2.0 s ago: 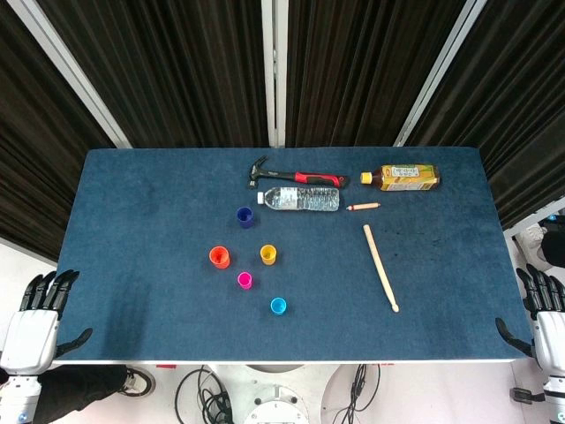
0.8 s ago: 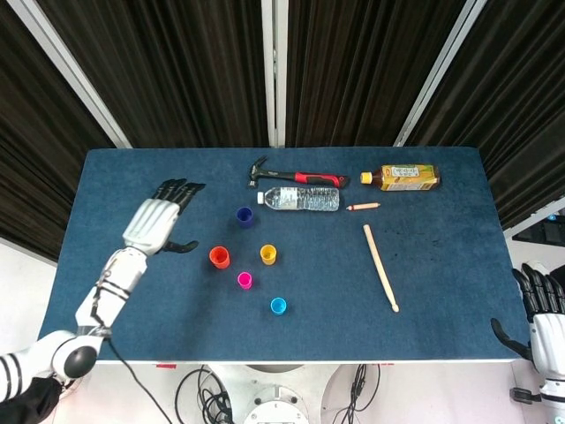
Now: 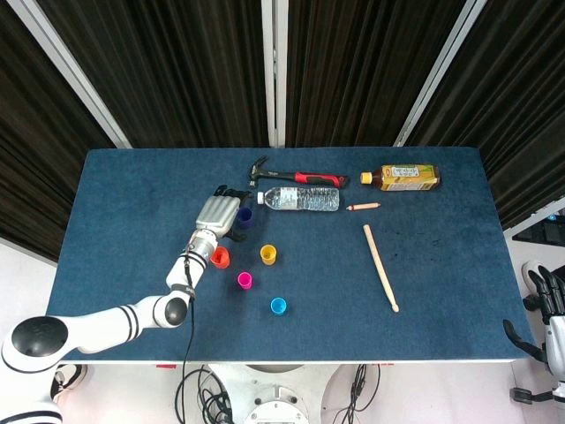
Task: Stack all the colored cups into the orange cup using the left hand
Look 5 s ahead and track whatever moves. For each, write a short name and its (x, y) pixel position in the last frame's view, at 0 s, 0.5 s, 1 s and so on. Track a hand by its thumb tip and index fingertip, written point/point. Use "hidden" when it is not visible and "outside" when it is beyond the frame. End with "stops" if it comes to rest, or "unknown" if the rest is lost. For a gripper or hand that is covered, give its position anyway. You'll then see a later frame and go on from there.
dark blue cup: (245, 217) (245, 217) (245, 217) (247, 218) (244, 223) (222, 253) (218, 254) stops
left robot hand: (245, 237)/(252, 193) (242, 230)/(252, 201) (242, 229)/(250, 204) (245, 229)/(252, 205) (243, 234)/(250, 210) (221, 264)/(229, 240) (217, 264)/(224, 241) (216, 267)/(230, 229) (234, 267)/(254, 217) (261, 271)/(280, 230) (264, 267)/(278, 237)
right robot hand: (505, 321)/(530, 271) (509, 321)/(535, 272) (509, 320)/(535, 270) (513, 322)/(539, 272) (519, 320)/(546, 271) (516, 322)/(545, 273) (515, 323)/(540, 273) stops

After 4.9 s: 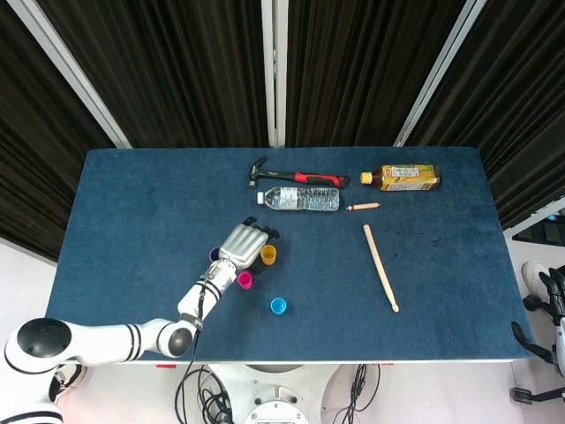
yellow cup: (268, 254) (267, 255) (260, 248) (240, 248) (220, 251) (217, 254) stops
left robot hand: (264, 268)/(279, 236) (267, 264)/(275, 244) (260, 258)/(268, 236) (241, 259)/(248, 236) (221, 262)/(227, 239) (216, 264)/(227, 235) (223, 269)/(238, 227) (246, 308)/(269, 273) (262, 318)/(288, 288) (270, 318)/(297, 294) (272, 316)/(295, 298)

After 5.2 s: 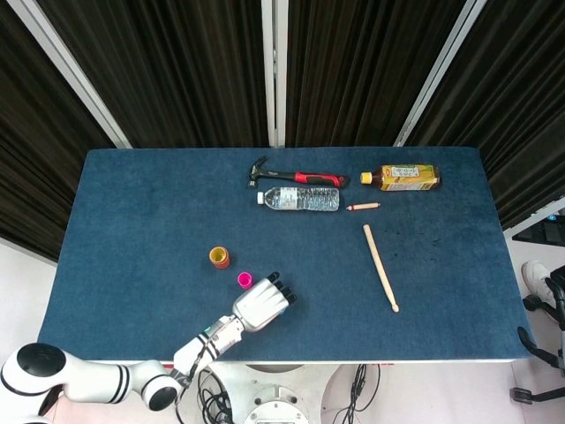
light blue cup: hidden hidden (280, 308) hidden hidden (219, 255) (218, 255) (218, 255) hidden (218, 255) (218, 255)
left robot hand: (273, 314)/(294, 299) (275, 315)/(296, 302) (275, 315)/(294, 303) (253, 293)/(278, 276) (215, 265)/(232, 244) (215, 264)/(233, 240) (215, 265)/(234, 238) (217, 272)/(239, 233) (227, 292)/(248, 255) (233, 297)/(256, 266) (238, 293)/(259, 267)

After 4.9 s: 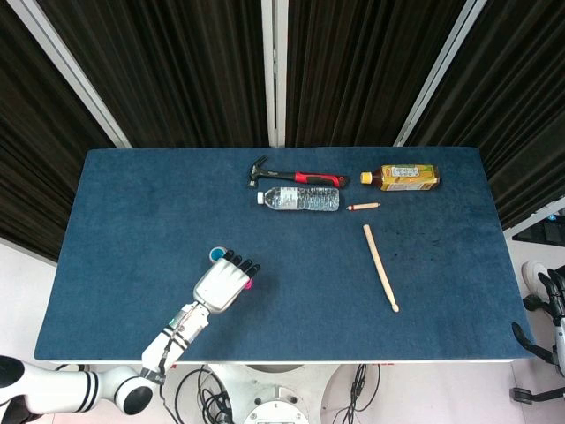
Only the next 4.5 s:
pink cup: (245, 281) (245, 281) (245, 281) (246, 281) hidden hidden (216, 254) stops
left robot hand: (237, 293)/(260, 267) (239, 291)/(258, 269) (241, 289)/(259, 270) (243, 289)/(261, 271) (245, 289)/(264, 272) (221, 274)/(241, 252) (214, 266)/(230, 240) (217, 265)/(230, 239) (215, 262)/(226, 234) (192, 266)/(204, 216)

